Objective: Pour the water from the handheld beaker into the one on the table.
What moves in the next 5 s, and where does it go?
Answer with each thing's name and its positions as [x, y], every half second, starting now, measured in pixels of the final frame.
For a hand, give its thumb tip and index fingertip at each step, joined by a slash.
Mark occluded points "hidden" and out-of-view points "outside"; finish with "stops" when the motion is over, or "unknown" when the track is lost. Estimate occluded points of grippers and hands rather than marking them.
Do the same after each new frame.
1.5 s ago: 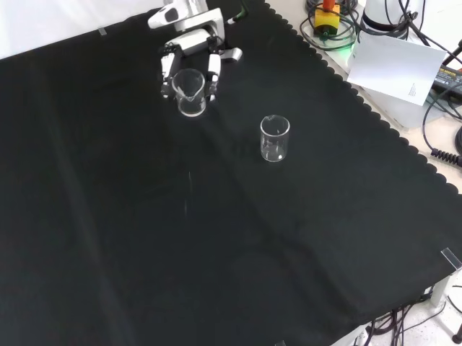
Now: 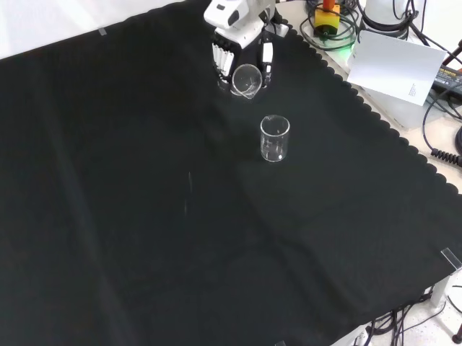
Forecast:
clear glass beaker: [243, 81] [249, 86] [256, 90] [261, 92] [262, 94] [263, 96] [263, 97] [263, 98] [264, 99] [266, 100] [269, 100]
white five-fingered robot hand: [264, 85]/[226, 87] [272, 87]/[235, 93] [281, 89]/[244, 99] [285, 91]/[248, 102] [287, 92]/[251, 105] [287, 94]/[251, 107] [286, 95]/[251, 108] [285, 96]/[252, 110] [285, 97]/[253, 111] [286, 98]/[255, 114] [288, 97]/[257, 114]

